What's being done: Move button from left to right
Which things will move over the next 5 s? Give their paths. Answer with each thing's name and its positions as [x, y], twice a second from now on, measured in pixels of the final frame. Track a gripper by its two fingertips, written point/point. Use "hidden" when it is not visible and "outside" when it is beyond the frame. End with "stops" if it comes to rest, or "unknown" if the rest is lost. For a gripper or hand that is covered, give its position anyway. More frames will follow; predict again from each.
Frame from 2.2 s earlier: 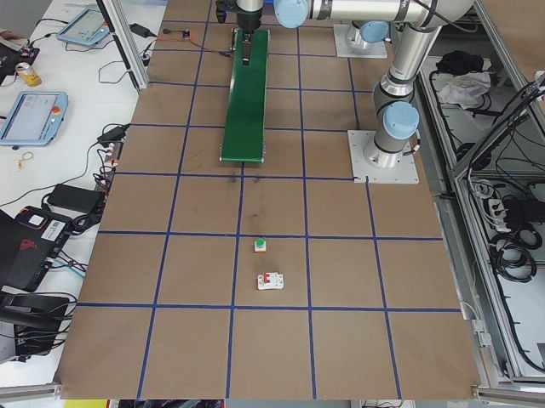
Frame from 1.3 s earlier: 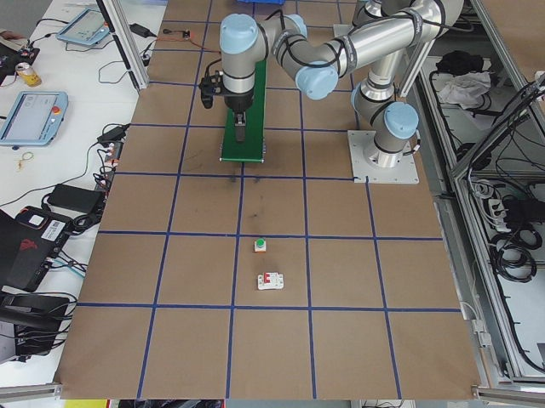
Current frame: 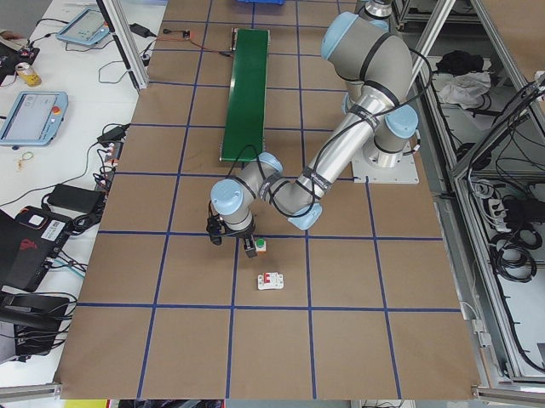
green push button: [260, 246] [260, 246] [260, 246] [260, 246] [253, 227] [242, 196] [230, 164] [225, 143] [230, 140] [235, 139] [237, 133]
right gripper: [252, 257]/[250, 244] [257, 259]/[255, 245] [261, 261]/[259, 246] [262, 257]/[260, 246] [255, 235]/[253, 227] [243, 203]/[242, 195] [231, 170]/[231, 162] [225, 149]/[226, 142] [230, 146]/[231, 139] [235, 145]/[235, 136] [239, 135]/[239, 125]

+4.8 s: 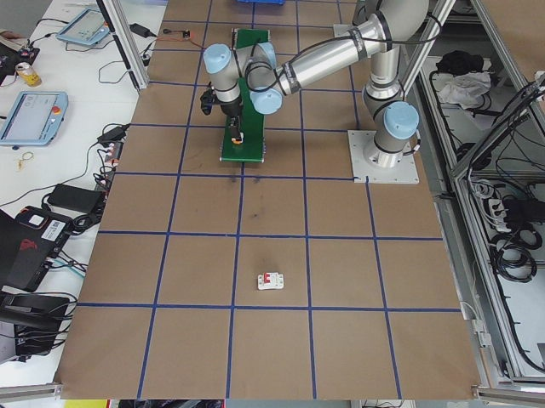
green push button: [237, 137] [238, 128] [239, 119] [239, 109] [240, 101] [241, 92] [242, 85] [243, 77] [244, 70] [244, 63] [245, 55]
right gripper: [236, 140]/[236, 130] [242, 128]/[242, 118] [249, 116]/[249, 105] [252, 108]/[252, 98] [250, 112]/[250, 102] [250, 112]/[250, 102] [250, 108]/[250, 98] [250, 103]/[250, 94] [253, 95]/[253, 86] [262, 83]/[262, 74] [263, 83]/[263, 73]

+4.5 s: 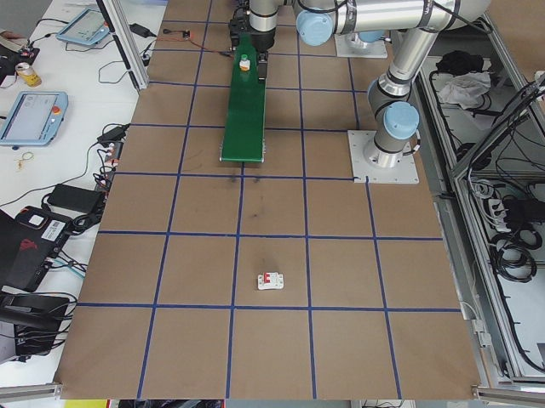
green push button: [244, 63] [245, 55] [246, 47] [246, 42] hidden hidden hidden hidden hidden hidden hidden

